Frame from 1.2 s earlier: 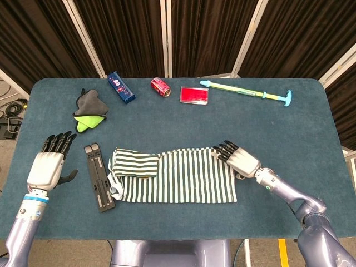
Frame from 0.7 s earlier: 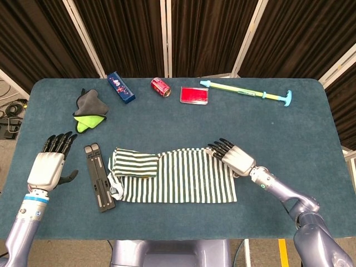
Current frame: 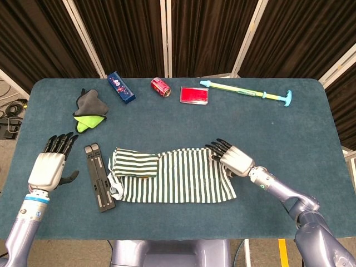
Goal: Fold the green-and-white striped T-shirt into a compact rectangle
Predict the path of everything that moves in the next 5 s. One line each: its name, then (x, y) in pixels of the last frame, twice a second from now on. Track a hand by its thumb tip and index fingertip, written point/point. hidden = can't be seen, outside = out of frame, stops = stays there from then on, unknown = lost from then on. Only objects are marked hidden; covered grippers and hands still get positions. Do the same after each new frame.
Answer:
green-and-white striped T-shirt: (172, 176) (172, 176) (172, 176) (180, 176) (192, 175) (209, 175) (220, 174) (221, 174) (214, 174) (203, 174) (199, 173)
right robot hand: (220, 166)/(212, 157) (218, 165)/(215, 161) (219, 165)/(216, 161) (233, 165)/(229, 161) (245, 165)/(241, 160) (263, 164)/(259, 160) (274, 165)/(270, 160) (268, 162)/(264, 158) (248, 159)/(244, 154) (220, 154)/(216, 149) (200, 152)/(196, 148)

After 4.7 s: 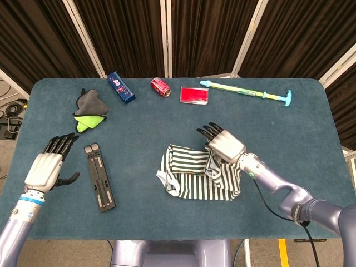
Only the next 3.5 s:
green-and-white striped T-shirt: (200, 174) (197, 172) (195, 172) stops
left robot hand: (78, 174)/(78, 136) (78, 174)/(78, 136) (79, 174)/(79, 136) (80, 175)/(80, 137) (80, 174)/(80, 136) (80, 174)/(80, 137) (80, 175)/(80, 138) (68, 180)/(65, 142)
right robot hand: (210, 151)/(206, 146) (193, 153)/(190, 149) (180, 159)/(176, 155) (170, 159)/(167, 155) (166, 160)/(163, 154) (169, 165)/(150, 143) (193, 155)/(171, 124) (251, 162)/(246, 124)

